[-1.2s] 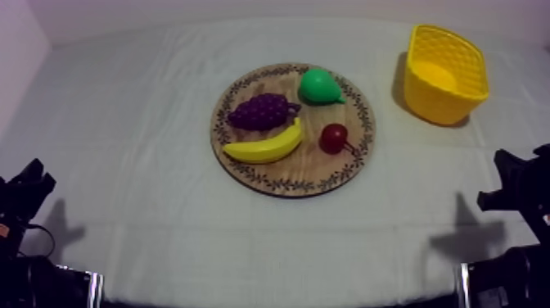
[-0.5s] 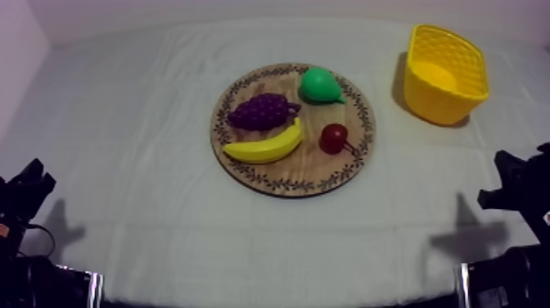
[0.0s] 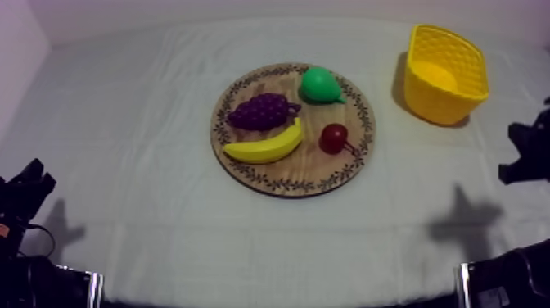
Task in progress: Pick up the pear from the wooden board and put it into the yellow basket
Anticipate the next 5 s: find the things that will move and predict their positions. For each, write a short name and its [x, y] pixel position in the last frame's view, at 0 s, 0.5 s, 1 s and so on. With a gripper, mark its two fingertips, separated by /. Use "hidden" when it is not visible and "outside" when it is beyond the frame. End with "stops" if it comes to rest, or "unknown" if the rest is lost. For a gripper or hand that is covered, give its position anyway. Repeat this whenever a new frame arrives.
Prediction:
green toy pear: [321, 86] [321, 86] [321, 86] [321, 86] [321, 86] [321, 86] [321, 86] [373, 57] [426, 28] [473, 11] [465, 45]
robot's right gripper: [512, 128]/[513, 128] [487, 16]/[487, 16] outside [358, 48]/[361, 44] [347, 66]/[372, 31] [325, 86]/[349, 50] [301, 100]/[328, 67] [302, 102]/[323, 78] [350, 71]/[373, 47] [451, 14]/[480, 0] [438, 58]/[466, 47]

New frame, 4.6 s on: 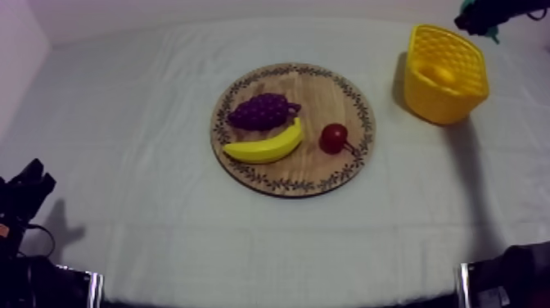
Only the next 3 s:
green toy pear: [478, 18] [462, 51] [448, 71] [449, 81] [453, 85] stops
robot's right gripper: [454, 24]/[483, 12] [436, 62]/[464, 51] [420, 79]/[447, 69] [434, 72]/[450, 66] [468, 76]/[469, 76] [479, 137]/[479, 137] [485, 168]/[485, 168]

